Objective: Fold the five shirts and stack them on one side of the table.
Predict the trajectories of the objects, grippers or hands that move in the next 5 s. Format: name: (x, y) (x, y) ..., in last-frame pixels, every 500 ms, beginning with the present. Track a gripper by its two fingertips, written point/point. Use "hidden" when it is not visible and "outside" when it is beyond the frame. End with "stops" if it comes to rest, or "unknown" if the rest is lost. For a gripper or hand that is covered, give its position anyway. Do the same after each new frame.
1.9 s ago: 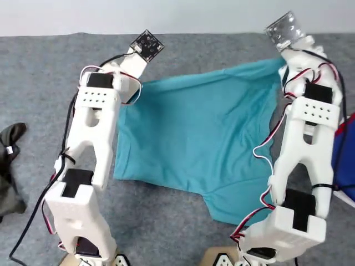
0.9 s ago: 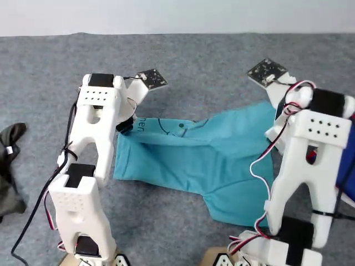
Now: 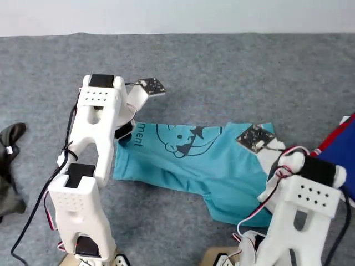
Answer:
left gripper: (120, 145)/(123, 146) (121, 153)/(124, 154) (116, 130)/(124, 133) (114, 115)/(124, 118) (131, 130)/(136, 132) (136, 144)/(139, 146) (136, 146)/(139, 148) (136, 146)/(139, 148) (136, 146)/(139, 148) (136, 144)/(140, 146) (139, 133)/(142, 135)
right gripper: (269, 188)/(272, 186) (268, 192)/(272, 191) (272, 185)/(279, 181) (264, 163)/(274, 159) (251, 143)/(257, 141) (241, 139)/(246, 137) (237, 137)/(241, 135) (237, 134)/(241, 133) (237, 132)/(241, 130) (239, 130)/(243, 128) (248, 128)/(252, 126)

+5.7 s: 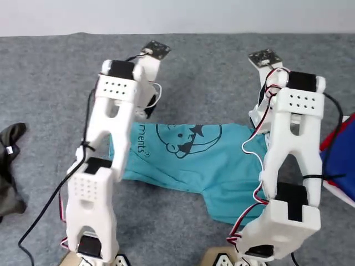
left gripper: (142, 117)/(146, 119) (132, 140)/(136, 141) (122, 162)/(125, 163) (117, 160)/(121, 162) (121, 151)/(125, 153) (120, 159)/(123, 161) (116, 166)/(119, 167) (117, 164)/(121, 166) (112, 184)/(115, 185) (125, 175)/(129, 177) (167, 170)/(171, 174)
right gripper: (261, 125)/(265, 124) (278, 129)/(281, 129) (295, 134)/(298, 134) (292, 142)/(296, 142) (292, 142)/(296, 142) (293, 143)/(297, 143) (293, 143)/(297, 143) (293, 143)/(297, 143) (296, 144)/(300, 144) (296, 150)/(300, 150) (297, 167)/(301, 167)

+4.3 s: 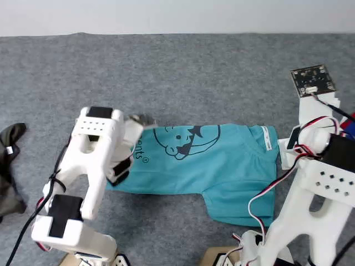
left gripper: (110, 185)/(114, 186) (148, 161)/(151, 164) (195, 184)/(200, 190) (214, 200)/(217, 212) (227, 213)/(229, 231) (231, 211)/(234, 227) (234, 208)/(235, 213) (236, 206)/(238, 211) (239, 204)/(241, 210) (240, 202)/(243, 209) (240, 201)/(243, 211)
right gripper: (296, 144)/(300, 144) (297, 159)/(301, 159) (297, 178)/(301, 178) (303, 173)/(307, 173) (307, 170)/(311, 170) stops

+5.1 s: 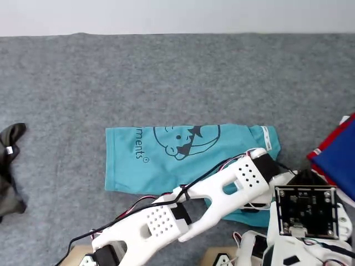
left gripper: (240, 201)/(243, 211) (240, 202)/(243, 209) (238, 197)/(241, 201) (226, 168)/(229, 171) (225, 165)/(229, 170) (232, 165)/(239, 172) (220, 167)/(224, 171) (203, 152)/(207, 156) (220, 186)/(224, 194) (229, 208)/(232, 220) (229, 209)/(232, 219)

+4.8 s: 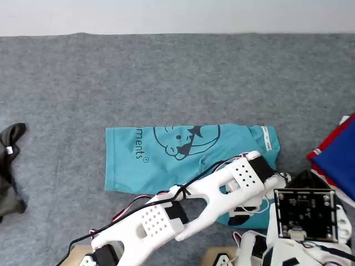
teal T-shirt with bear print: (199, 167) (197, 165) (191, 158) (190, 158) stops
left gripper: (226, 212)/(229, 225) (234, 206)/(236, 210) (227, 173)/(230, 177) (217, 156)/(223, 161) (206, 137)/(215, 144) (182, 115)/(191, 121) (125, 120)/(139, 123) (97, 158)/(117, 163) (104, 160)/(124, 167) (113, 161)/(129, 167) (123, 158)/(129, 160)
right gripper: (305, 170)/(308, 170) (305, 170)/(308, 170) (303, 170)/(307, 170) (303, 173)/(307, 173) (301, 176)/(306, 176) (293, 181)/(298, 181) (289, 187)/(293, 187) stops

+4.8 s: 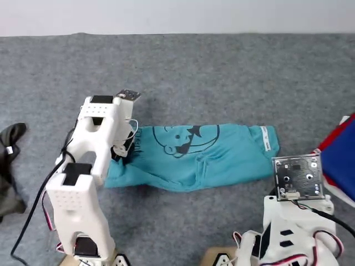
teal T-shirt with bear print: (189, 156) (189, 155) (189, 155) (195, 154) (204, 154) stops
left gripper: (117, 161)/(124, 164) (131, 153)/(137, 155) (145, 144)/(149, 146) (174, 144)/(178, 147) (210, 147)/(214, 150) (211, 143)/(217, 146) (181, 121)/(190, 126) (185, 134)/(191, 137) (214, 140)/(219, 144) (176, 117)/(181, 120) (114, 125)/(119, 127)
right gripper: (289, 187)/(293, 187) (289, 187)/(293, 187) (289, 187)/(293, 187) (289, 187)/(293, 187) (289, 187)/(293, 187) (289, 187)/(293, 187) (289, 187)/(293, 187) (289, 187)/(293, 187) (289, 187)/(293, 187) (291, 181)/(296, 181) (270, 165)/(275, 165)

